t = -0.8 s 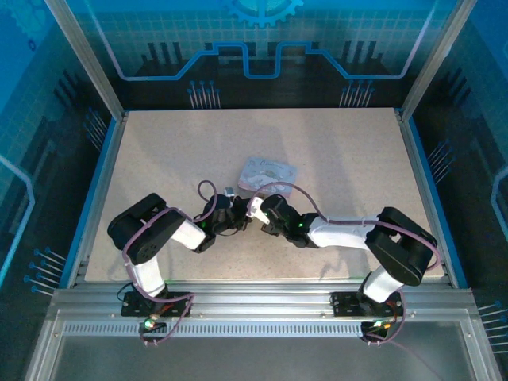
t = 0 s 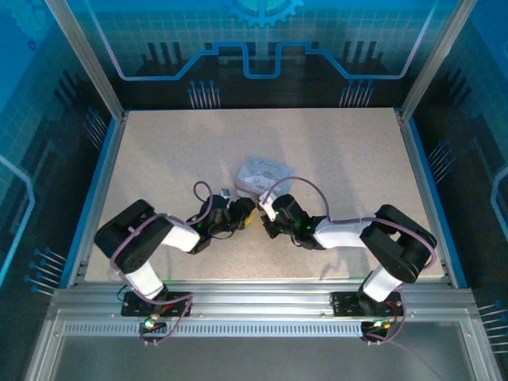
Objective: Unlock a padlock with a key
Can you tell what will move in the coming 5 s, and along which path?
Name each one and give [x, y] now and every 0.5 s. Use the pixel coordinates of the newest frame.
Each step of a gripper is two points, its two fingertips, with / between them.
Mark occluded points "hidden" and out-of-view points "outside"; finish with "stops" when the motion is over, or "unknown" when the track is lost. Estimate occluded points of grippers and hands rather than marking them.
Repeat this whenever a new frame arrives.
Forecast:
small blue padlock with keys: [259, 208] [262, 209] [264, 209] [269, 208] [271, 208] [271, 211] [271, 211] [270, 212] [270, 213] [266, 211] [266, 210]
robot's left gripper: [250, 208]/[255, 200] [217, 190]/[228, 176] [228, 181]/[243, 171] [232, 187]/[244, 180] [238, 196]/[248, 189] stops
robot's right gripper: [266, 212]/[266, 212] [269, 213]/[269, 213] [269, 215]/[269, 215] [277, 211]/[277, 211] [278, 215]/[279, 215] [280, 219]/[286, 220] [278, 202]/[289, 203] [273, 203]/[283, 205] [271, 201]/[277, 203] [271, 202]/[273, 202] [272, 203]/[272, 203]

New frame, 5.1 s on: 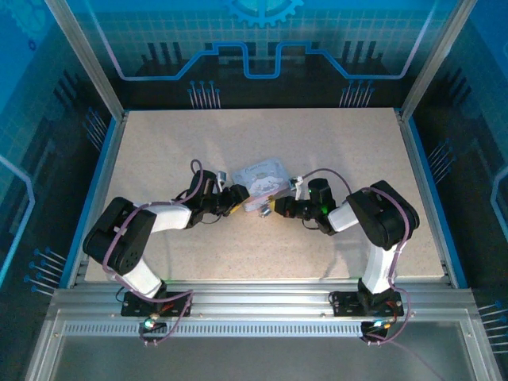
small blue padlock with keys: [266, 210] [271, 209] [275, 207] [280, 206] [285, 223] [289, 241] stops
robot's left gripper: [239, 200]/[248, 192] [238, 200]/[248, 193] [238, 201]/[248, 193] [231, 204]/[245, 194] [211, 188]/[230, 177] [201, 189]/[222, 179] [191, 186]/[214, 177] [163, 173]/[191, 166] [149, 182]/[181, 179] [155, 180]/[184, 178] [164, 178]/[191, 178]
robot's right gripper: [273, 203]/[273, 203] [275, 201]/[275, 201] [280, 200]/[280, 200] [289, 198]/[289, 198] [296, 217]/[296, 217] [295, 237]/[296, 237] [291, 225]/[299, 226] [318, 186]/[346, 187] [342, 187]/[372, 187] [337, 183]/[364, 183] [329, 177]/[356, 175]

